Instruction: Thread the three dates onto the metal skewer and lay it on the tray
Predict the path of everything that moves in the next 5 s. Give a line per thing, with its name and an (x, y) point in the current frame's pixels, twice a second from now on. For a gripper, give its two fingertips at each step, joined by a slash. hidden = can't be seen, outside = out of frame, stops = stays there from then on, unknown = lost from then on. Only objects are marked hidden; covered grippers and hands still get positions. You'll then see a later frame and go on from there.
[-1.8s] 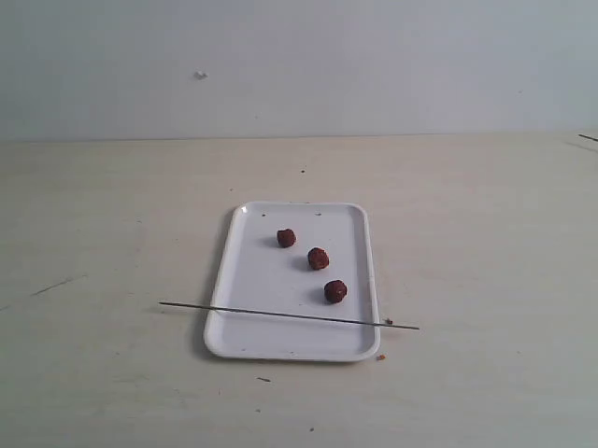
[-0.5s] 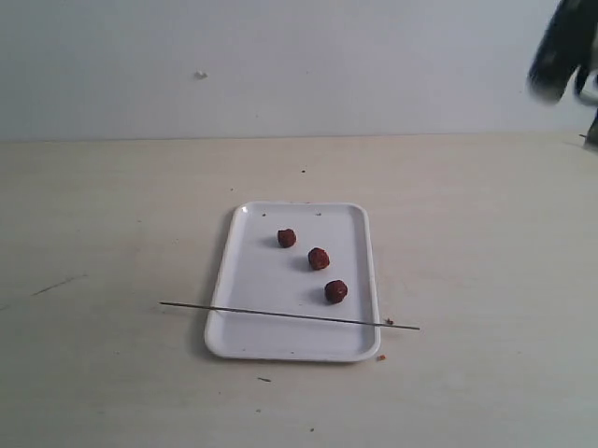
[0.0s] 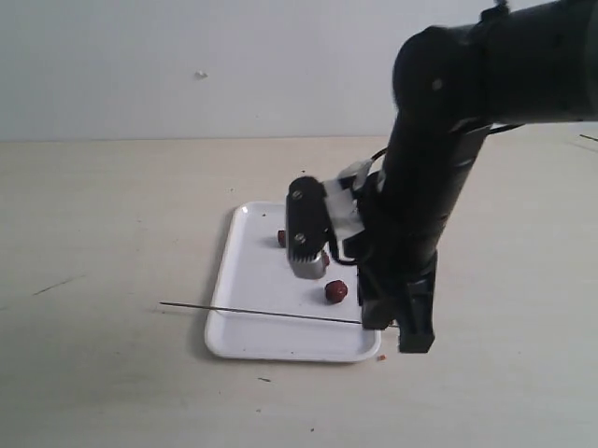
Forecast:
thin metal skewer: (289, 315) (289, 315) (289, 315) (289, 315) (287, 319) (284, 324) (282, 220) (420, 126) (460, 109) (465, 114) (465, 123)
robot's left gripper: outside outside outside outside outside outside outside outside outside outside (208, 183)/(231, 207)
robot's right gripper: (373, 328)/(369, 305) (354, 346)/(349, 319) (347, 348)/(343, 322) (340, 331)/(337, 306) (345, 342)/(343, 317) (344, 332)/(344, 330) (341, 266)/(341, 264) (471, 168)/(473, 167) (485, 151)/(487, 150) (486, 174)/(488, 173) (488, 176)/(489, 175)

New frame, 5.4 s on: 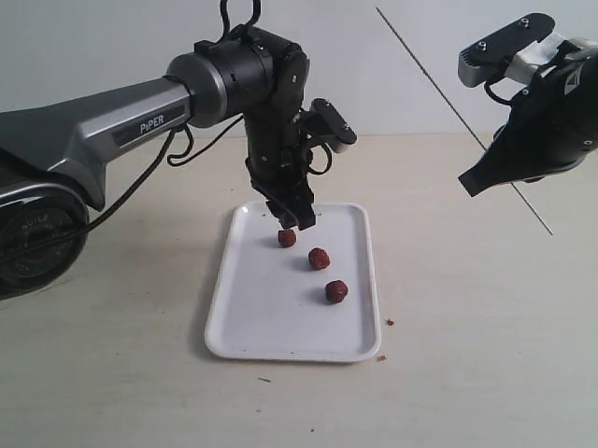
thin metal skewer: (464, 121) (464, 121) (464, 121) (464, 120) (464, 120) (473, 148) (482, 176) (482, 183) (399, 222) (347, 216) (332, 183)
dark red date: (286, 238) hidden hidden hidden hidden hidden hidden hidden (291, 74) (291, 63) (291, 52)
robot's left gripper: (274, 197)/(292, 227) (279, 211)/(295, 240) (278, 226)/(292, 256) (284, 232)/(294, 255) (285, 234)/(293, 254) (287, 238)/(291, 250) (290, 202)/(295, 214) (292, 181)/(301, 191) (293, 110)/(304, 102) (292, 59)/(300, 45) (291, 56)/(299, 43)
robot's right gripper: (487, 176)/(489, 174) (487, 174)/(489, 173) (487, 174)/(488, 173) (487, 174)/(488, 173) (487, 174)/(488, 173) (486, 174)/(488, 173) (489, 204)/(490, 202) (515, 224)/(517, 223) (401, 283)/(403, 282) (348, 260)/(349, 260) (330, 229)/(331, 230)

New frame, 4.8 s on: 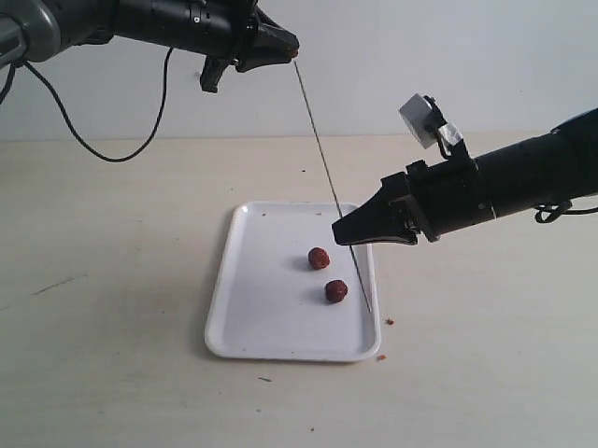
thin metal skewer: (333, 187) (331, 178) (325, 196) (325, 195) (325, 193) (323, 183) (322, 155) (323, 123) (328, 110) (331, 105) (362, 110)
dark red date: (291, 51) (292, 52) (292, 52) (297, 61) (305, 68) (312, 72) (324, 73) (335, 77) (338, 85) (337, 86) (366, 91)
robot's left gripper: (291, 56)/(299, 43) (292, 57)/(300, 44) (291, 57)/(300, 44) (305, 66)/(315, 54) (305, 72)/(315, 61) (310, 80)/(320, 69) (328, 81)/(339, 70) (337, 83)/(348, 73) (340, 90)/(351, 80) (329, 100)/(359, 75) (320, 108)/(358, 85)
robot's right gripper: (332, 235)/(333, 235) (326, 227)/(326, 228) (319, 239)/(319, 240) (318, 237)/(319, 238) (318, 237)/(319, 237) (316, 225)/(317, 225) (311, 201)/(311, 202) (310, 154)/(310, 155) (312, 148)/(313, 149) (312, 143)/(313, 144) (349, 133)/(350, 134)

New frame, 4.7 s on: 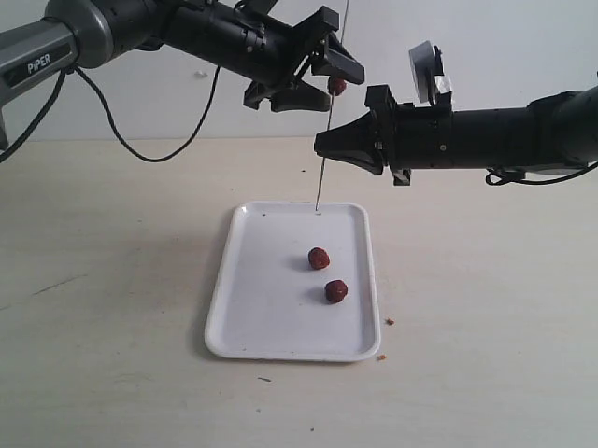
thin metal skewer: (332, 104) (382, 114) (410, 130) (408, 136) stops
dark red date: (336, 86) (385, 95) (410, 110) (405, 117) (405, 118) (405, 118) (405, 118) (405, 118) (405, 118) stops
robot's left gripper: (330, 105)/(365, 77) (298, 118)/(338, 106) (302, 177)/(334, 203) (309, 218)/(338, 248) (309, 218)/(338, 249) (302, 238)/(329, 269) (302, 247)/(330, 278) (309, 251)/(331, 276) (311, 256)/(326, 273) (311, 257)/(326, 273) (315, 260)/(326, 272)
robot's right gripper: (313, 144)/(314, 145) (378, 135)/(378, 136) (397, 172)/(398, 173) (398, 180)/(399, 180) stops

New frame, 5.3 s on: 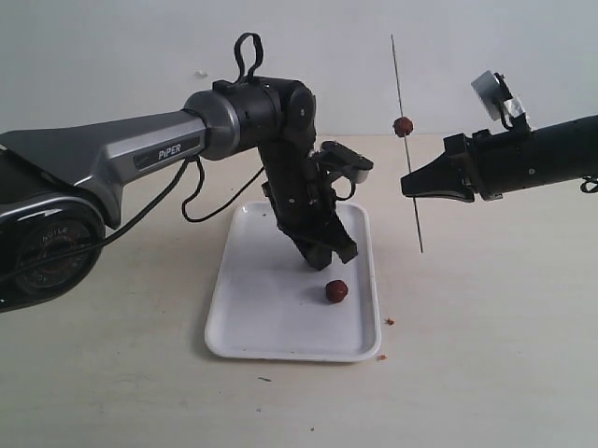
thin metal skewer: (406, 143) (406, 176) (400, 223) (392, 251) (378, 247) (373, 247) (373, 244) (375, 204) (377, 164) (392, 152) (423, 146)
dark red date: (403, 127) (401, 158) (394, 200) (386, 226) (373, 222) (367, 223) (367, 220) (372, 182) (376, 151) (392, 146) (423, 143)
dark red date: hidden (364, 161) (354, 104) (355, 95) (354, 103) (350, 108) (351, 112) (370, 122) (383, 128) (395, 128) (426, 125)
robot's left gripper: (315, 259)/(328, 270) (364, 165)/(379, 157) (359, 102)/(370, 86) (359, 99)/(370, 84) (358, 110)/(370, 96) (353, 115)/(366, 103) (353, 117)/(366, 105) (368, 125)/(381, 113) (390, 136)/(404, 125) (376, 145)/(407, 120) (330, 192)/(351, 193)
robot's right gripper: (400, 188)/(400, 188) (400, 217)/(401, 217) (390, 277)/(391, 277) (372, 297)/(373, 298) (365, 292)/(366, 293) (366, 295)/(366, 295) (365, 292)/(366, 292) (363, 261)/(364, 261) (361, 199)/(361, 200) (363, 199)/(363, 200) (438, 181)/(438, 182)

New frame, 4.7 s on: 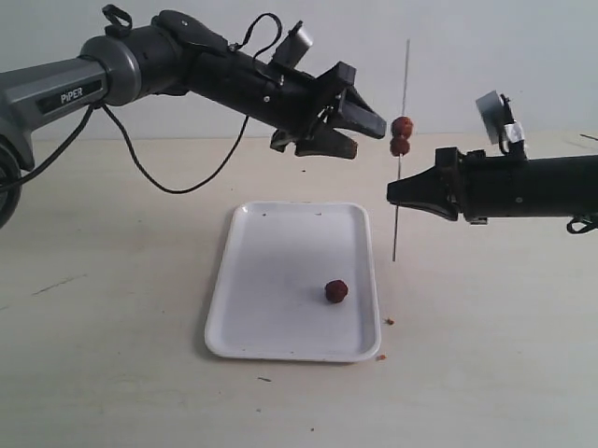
thin metal skewer: (400, 150) (435, 144) (458, 140) (456, 140) (454, 140) (454, 139) (453, 138) (453, 138) (443, 165) (378, 234) (386, 227)
dark red date: (400, 146) (435, 142) (458, 139) (456, 140) (454, 140) (453, 141) (452, 142) (452, 143) (442, 170) (389, 254) (405, 250)
dark red date: (402, 127) (438, 124) (462, 121) (459, 121) (457, 121) (456, 122) (454, 123) (454, 124) (440, 151) (376, 235) (389, 235)
dark red date: (335, 291) (335, 291) (335, 291) (335, 291) (335, 293) (333, 302) (331, 312) (326, 313) hidden (252, 115) (250, 106)
robot's left gripper: (356, 156)/(386, 135) (321, 217)/(344, 226) (334, 253)/(361, 274) (319, 276)/(347, 297) (325, 281)/(353, 303) (321, 304)/(350, 326) (317, 309)/(345, 332) (321, 312)/(339, 326) (316, 241)/(332, 252) (270, 125)/(285, 120) (252, 111)/(267, 104)
robot's right gripper: (389, 194)/(390, 194) (438, 182)/(438, 183) (436, 184)/(437, 185) (435, 184)/(436, 185) (434, 184)/(434, 184) (432, 183)/(433, 184) (432, 183)/(433, 183) (432, 182)/(433, 183) (430, 200)/(431, 201) (393, 302)/(393, 302) (433, 265)/(434, 264)

